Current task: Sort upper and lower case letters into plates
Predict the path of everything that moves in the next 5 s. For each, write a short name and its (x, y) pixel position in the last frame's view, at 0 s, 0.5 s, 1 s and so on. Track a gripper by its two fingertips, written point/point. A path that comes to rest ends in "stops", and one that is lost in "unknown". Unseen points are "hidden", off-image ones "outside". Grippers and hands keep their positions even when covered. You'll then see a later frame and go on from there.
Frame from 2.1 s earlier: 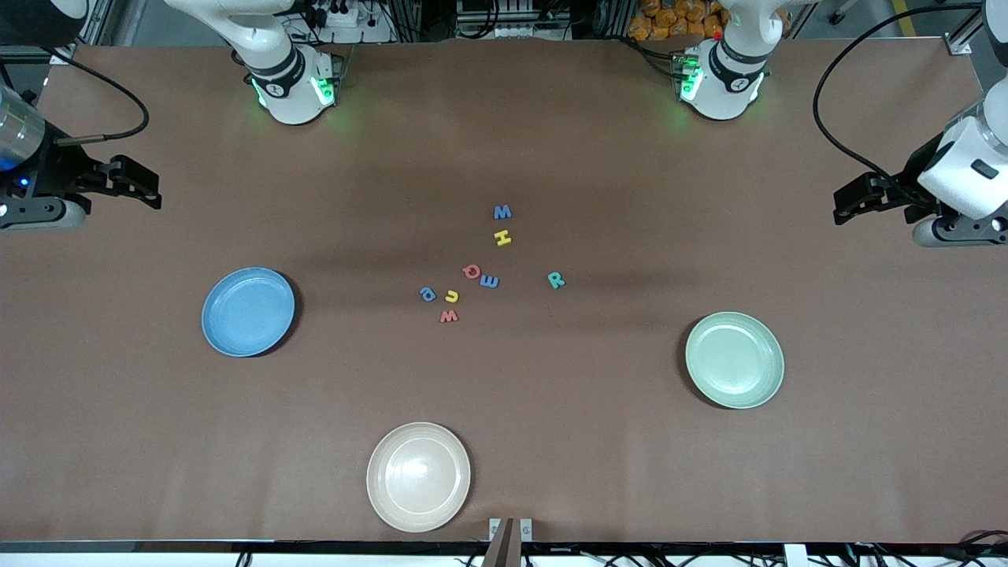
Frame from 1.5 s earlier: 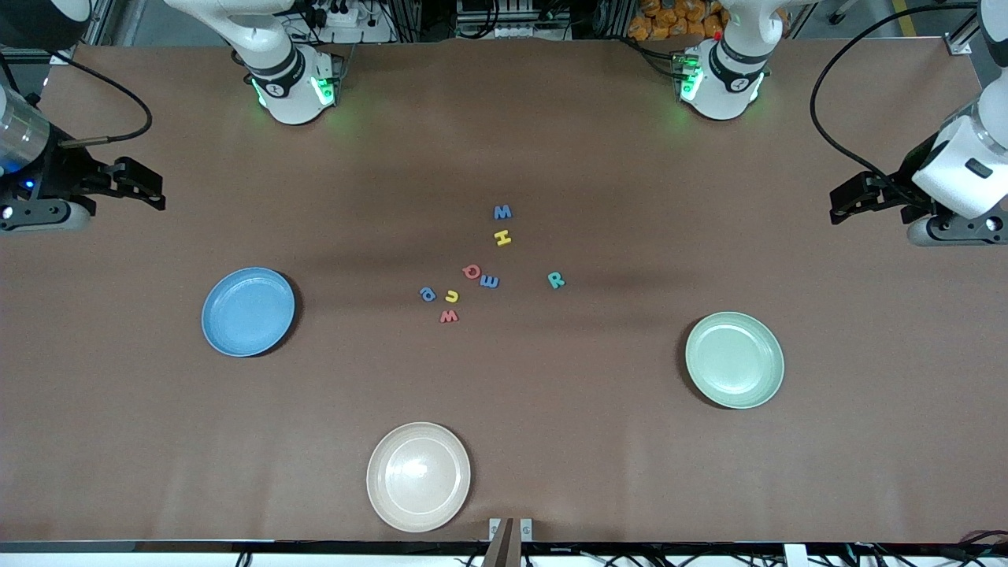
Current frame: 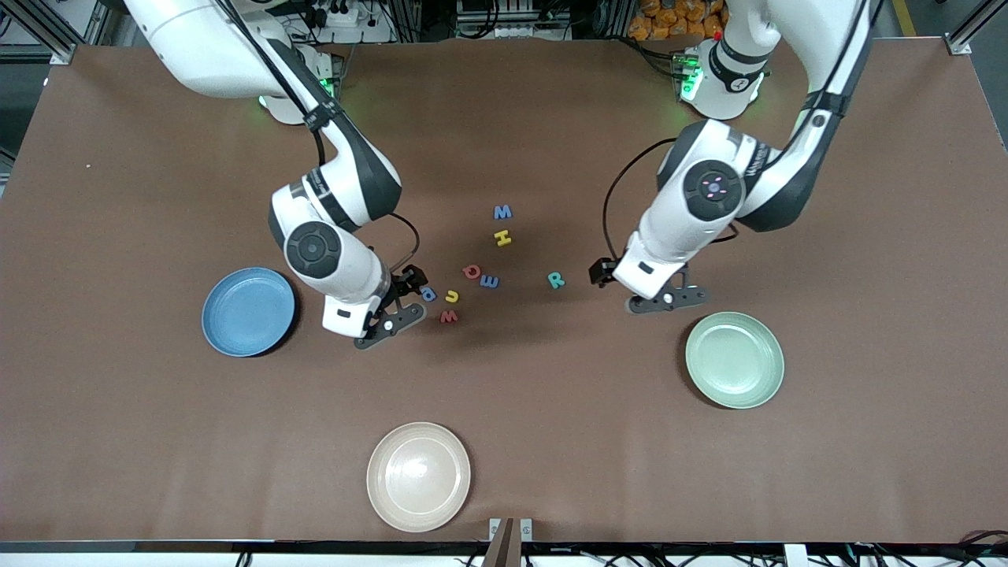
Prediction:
robot's left gripper: (602, 284)/(648, 277) (573, 289)/(617, 284) (550, 289)/(592, 285) (540, 287)/(580, 278) (539, 287)/(577, 275) (539, 283)/(573, 271) (541, 280)/(567, 272) (551, 282)/(563, 278) (626, 320)/(639, 316) (708, 344)/(721, 340) (723, 356)/(738, 352)
robot's right gripper: (375, 313)/(415, 291) (398, 307)/(436, 289) (410, 297)/(446, 279) (407, 297)/(442, 279) (408, 304)/(442, 284) (409, 303)/(442, 284) (416, 302)/(436, 290) (422, 299)/(433, 294) (367, 311)/(380, 306) (244, 324)/(257, 323) (223, 317)/(245, 314)

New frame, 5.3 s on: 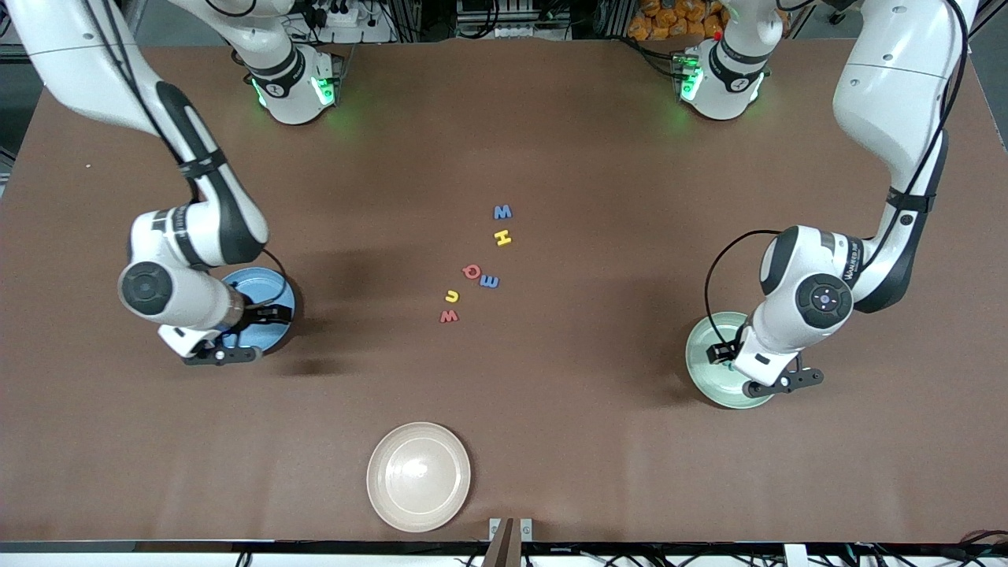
robot's left gripper: (716, 361)/(749, 353) (643, 339)/(687, 329) (568, 299)/(610, 286) (531, 272)/(571, 257) (510, 266)/(547, 249) (480, 260)/(511, 235) (475, 279)/(504, 253) (464, 289)/(493, 264) (459, 285)/(487, 260) (461, 276)/(486, 254) (464, 278)/(488, 256)
robot's right gripper: (245, 323)/(287, 320) (329, 323)/(373, 317) (355, 326)/(398, 324) (283, 340)/(327, 343) (298, 336)/(342, 338) stops

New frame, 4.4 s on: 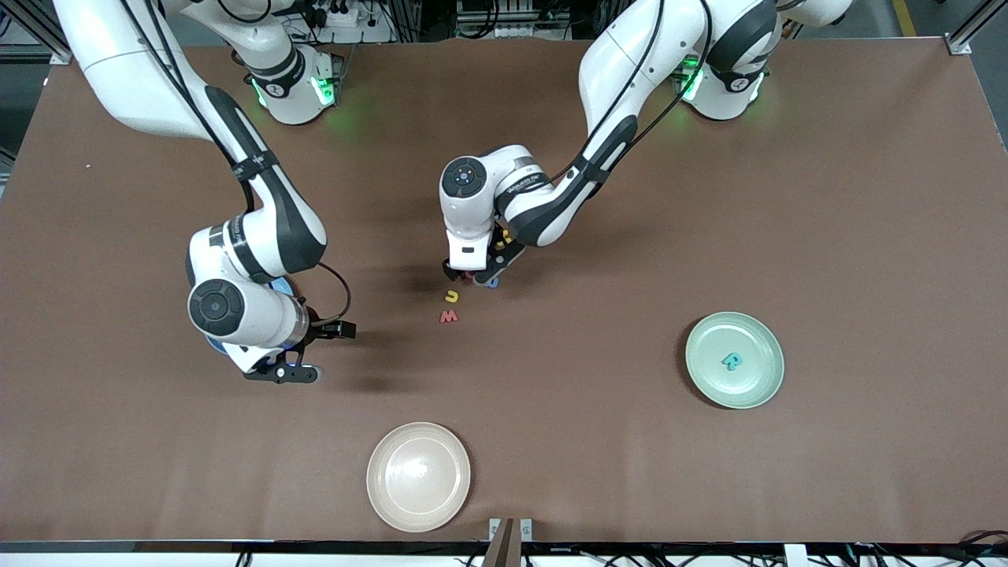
robot's left gripper: (460, 276)/(486, 253) (463, 277)/(487, 255) (463, 280)/(487, 258) (464, 281)/(486, 261) (464, 280)/(484, 262) (468, 277)/(478, 267) (475, 283)/(488, 273) (566, 313)/(582, 304) (678, 321)/(696, 314) (706, 326)/(722, 320) (722, 349)/(737, 344)
robot's right gripper: (303, 331)/(346, 333) (303, 331)/(347, 333) (304, 331)/(347, 333) (306, 331)/(349, 332) (306, 331)/(350, 332) (306, 331)/(349, 332) (329, 324)/(372, 324) (382, 304)/(425, 305) (419, 292)/(459, 294) (429, 290)/(467, 294) (437, 291)/(466, 294)

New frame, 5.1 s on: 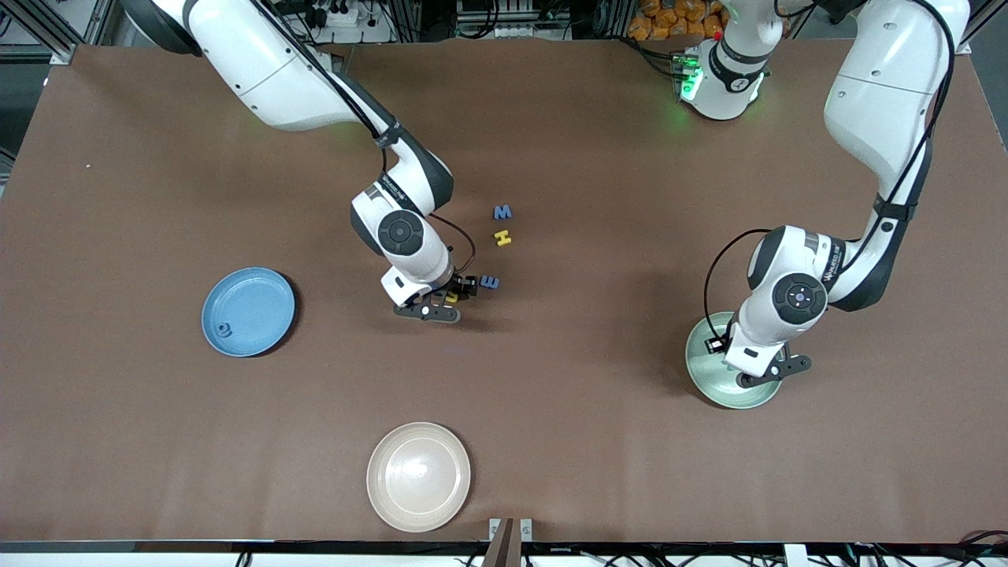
yellow letter u: (452, 296) (452, 296) (452, 296) (452, 296) (452, 296) hidden hidden hidden (268, 318) stops
robot's left gripper: (721, 349)/(736, 344) (704, 352)/(741, 341) (651, 318)/(693, 306) (605, 296)/(646, 282) (567, 279)/(607, 263) (532, 259)/(569, 242) (499, 238)/(535, 222) (485, 239)/(522, 226) (487, 241)/(520, 230) (491, 242)/(519, 233) (495, 241)/(511, 237)
robot's right gripper: (437, 291)/(466, 294) (438, 293)/(467, 295) (442, 294)/(467, 297) (445, 296)/(462, 297) (447, 297)/(459, 298) (441, 302)/(452, 303) (335, 311)/(347, 313) (237, 310)/(249, 311) (233, 307)/(255, 309) (205, 306)/(245, 310) (208, 315)/(249, 320)

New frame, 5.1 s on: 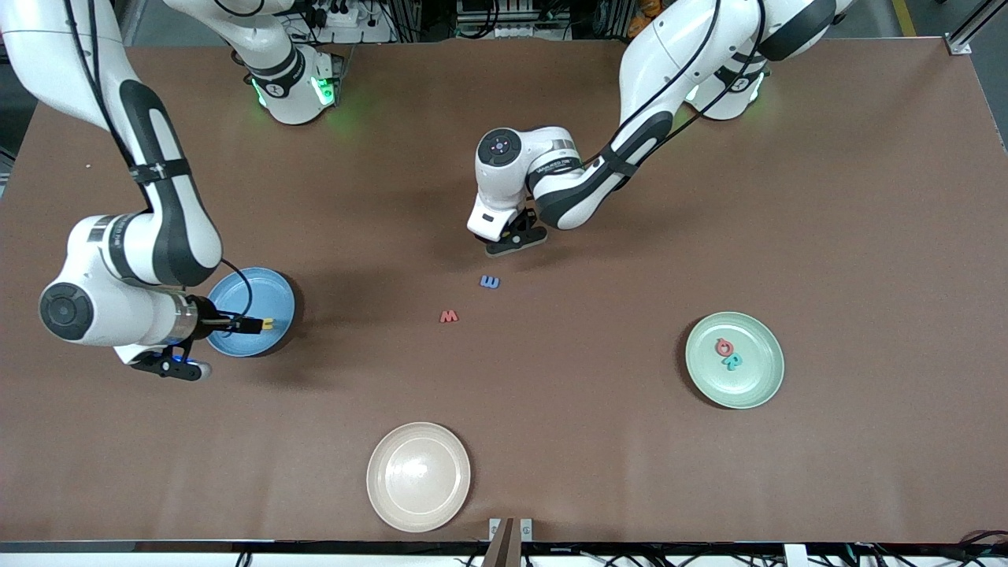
robot's left gripper: (497, 243)/(511, 239) (538, 273)/(552, 267) (630, 307)/(645, 302) (710, 318)/(726, 315) (739, 333)/(755, 330) (727, 342)/(763, 336) (683, 325)/(727, 318) (627, 290)/(670, 283) (573, 256)/(615, 250) (537, 228)/(578, 223) (509, 212)/(548, 206)
robot's right gripper: (217, 316)/(259, 324) (249, 318)/(290, 334) (236, 328)/(277, 346) (284, 321)/(319, 348) (382, 311)/(405, 347) (424, 303)/(429, 344) (439, 300)/(440, 340) (440, 298)/(441, 337) (443, 302)/(444, 334) (446, 304)/(447, 332) (451, 308)/(453, 324)

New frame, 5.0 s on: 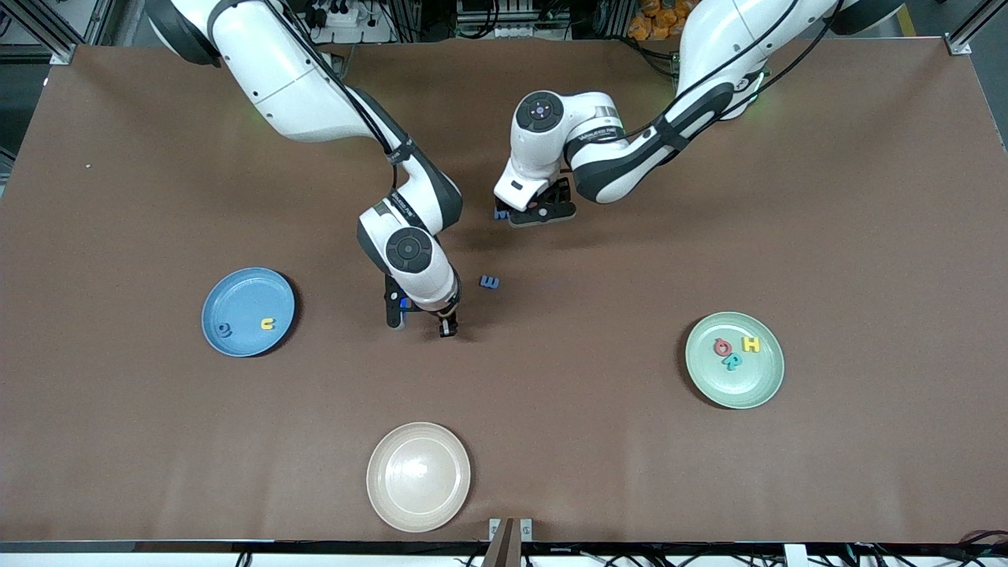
red letter w: (449, 317) (449, 317) (449, 317) hidden hidden hidden hidden (265, 304) hidden hidden hidden
robot's left gripper: (511, 213)/(550, 207) (494, 208)/(532, 204) (486, 211)/(524, 208) (485, 210)/(522, 208) (491, 215)/(524, 215) (489, 213)/(520, 213) (493, 216)/(517, 216) (495, 218)/(512, 218) (527, 259)/(545, 256) (619, 312)/(638, 308) (722, 341)/(743, 338)
robot's right gripper: (451, 307)/(453, 325) (451, 310)/(453, 321) (449, 312)/(452, 322) (389, 308)/(395, 319) (279, 296)/(289, 305) (249, 293)/(260, 298) (239, 289)/(267, 302) (232, 297)/(270, 312) (283, 300)/(319, 319) (363, 292)/(389, 324) (431, 268)/(444, 307)

